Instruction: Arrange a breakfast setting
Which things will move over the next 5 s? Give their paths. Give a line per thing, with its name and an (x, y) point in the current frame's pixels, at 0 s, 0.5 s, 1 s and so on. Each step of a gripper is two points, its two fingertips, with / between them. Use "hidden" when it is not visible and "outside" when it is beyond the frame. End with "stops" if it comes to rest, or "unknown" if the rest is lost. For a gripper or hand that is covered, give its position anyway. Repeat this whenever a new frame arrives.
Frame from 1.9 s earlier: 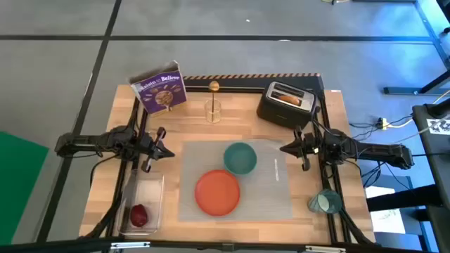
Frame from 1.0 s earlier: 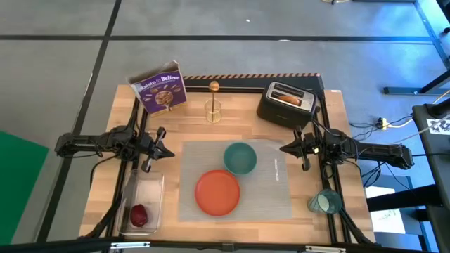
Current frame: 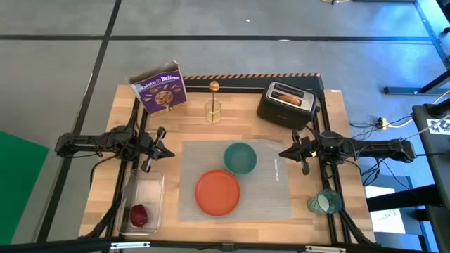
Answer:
robot's left gripper: (175, 156)/(175, 156) (175, 156)/(175, 156) (175, 156)/(175, 156) (175, 156)/(175, 156) (175, 156)/(175, 156) (175, 154)/(175, 154) (165, 123)/(165, 123) (158, 114)/(158, 114) (173, 107)/(173, 107) (181, 102)/(182, 104) (169, 85)/(172, 90)
robot's right gripper: (278, 157)/(278, 157) (278, 156)/(278, 156) (278, 156)/(278, 156) (278, 156)/(278, 156) (278, 140)/(278, 140) (282, 127)/(282, 127) (284, 117)/(284, 117) (275, 106)/(275, 106) (266, 109)/(271, 101) stops

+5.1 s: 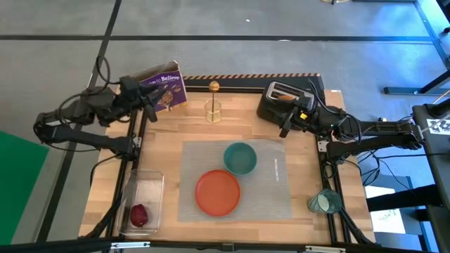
purple cereal box: (160, 90) (160, 90) (160, 90) (160, 90) (160, 89) (159, 73) (179, 81) (202, 93) (219, 99) (222, 102) (225, 102)
robot's left gripper: (163, 84)/(167, 89) (139, 74)/(152, 84) (144, 73)/(154, 83) (145, 78)/(153, 89) (155, 89)/(155, 90) (149, 78)/(149, 78) (160, 83)/(160, 83) (189, 99)/(189, 99) (200, 99)/(200, 99) (202, 102)/(202, 102) (200, 89)/(201, 94)
robot's right gripper: (267, 109)/(272, 101) (267, 107)/(272, 99) (265, 107)/(270, 99) (264, 111)/(269, 103) (263, 112)/(268, 104) (263, 108)/(268, 101) (248, 107)/(252, 97) (238, 105)/(244, 89) (230, 114)/(234, 98) (230, 113)/(231, 105) (234, 109)/(234, 109)

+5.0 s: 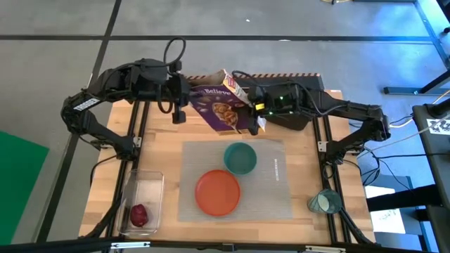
purple cereal box: (224, 103) (244, 100) (269, 131) (272, 147) (272, 149) (273, 151) (275, 157) (275, 154) (276, 158) stops
robot's left gripper: (201, 90)/(201, 94) (180, 75)/(185, 86) (177, 75)/(183, 86) stops
robot's right gripper: (233, 109)/(233, 109) (255, 106)/(255, 106) (272, 134)/(272, 133) (275, 149)/(275, 148) (275, 147)/(275, 147) (274, 149)/(274, 149) (276, 154)/(277, 154) (275, 151)/(276, 151) (276, 154)/(276, 154) (278, 156)/(278, 156) (276, 152)/(276, 152)

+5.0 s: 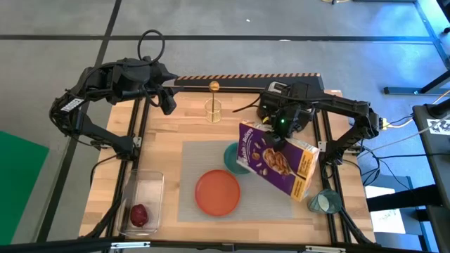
purple cereal box: (277, 160) (277, 158) (277, 157) (277, 157) (277, 158) (277, 158) (277, 156) (276, 156) (277, 155) (278, 155) (281, 150)

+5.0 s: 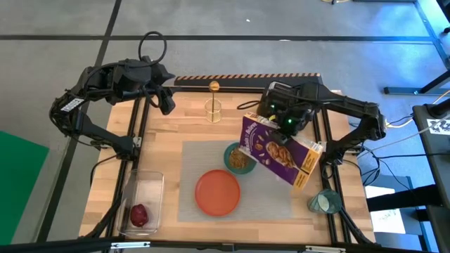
purple cereal box: (281, 150) (281, 152) (285, 147) (284, 143) (278, 108) (276, 84) (274, 60) (266, 57) (257, 58) (249, 65) (238, 71)
robot's left gripper: (175, 77)/(181, 87) (174, 74)/(180, 84) (175, 73)/(181, 83) (177, 71)/(183, 81) (197, 65)/(201, 76) (229, 74)/(228, 86) (217, 62)/(219, 80) (216, 55)/(218, 74) (212, 56)/(214, 75) (211, 52)/(213, 70) (217, 55)/(219, 70)
robot's right gripper: (280, 147)/(280, 146) (282, 150)/(282, 150) (288, 148)/(289, 148) (291, 147)/(291, 147) (290, 118)/(290, 118) (281, 93)/(281, 93) (276, 76)/(276, 75) (260, 79)/(260, 79) (261, 75)/(261, 75) (260, 74)/(260, 74) (251, 82)/(251, 81)

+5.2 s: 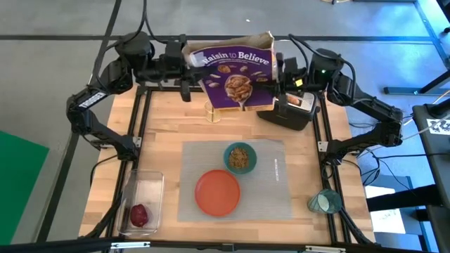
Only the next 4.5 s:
purple cereal box: (233, 73) (225, 76) (190, 79) (172, 86) (173, 88) (170, 87) (169, 86) (167, 87) (165, 90) (165, 90)
robot's left gripper: (217, 62)/(218, 68) (209, 64)/(209, 64) (169, 58)/(169, 58) (167, 85)/(167, 85) (169, 86)/(169, 86) (160, 81)/(166, 84) (155, 75)/(163, 80) (154, 68)/(162, 74) (152, 66)/(160, 72) (158, 62)/(164, 70)
robot's right gripper: (250, 83)/(250, 81) (251, 82)/(251, 76) (257, 81)/(260, 71) (257, 80)/(260, 71) (257, 84)/(260, 75) (257, 84)/(260, 75) (257, 82)/(260, 73) (257, 81)/(260, 72) (257, 76)/(260, 68) (256, 85)/(261, 81)

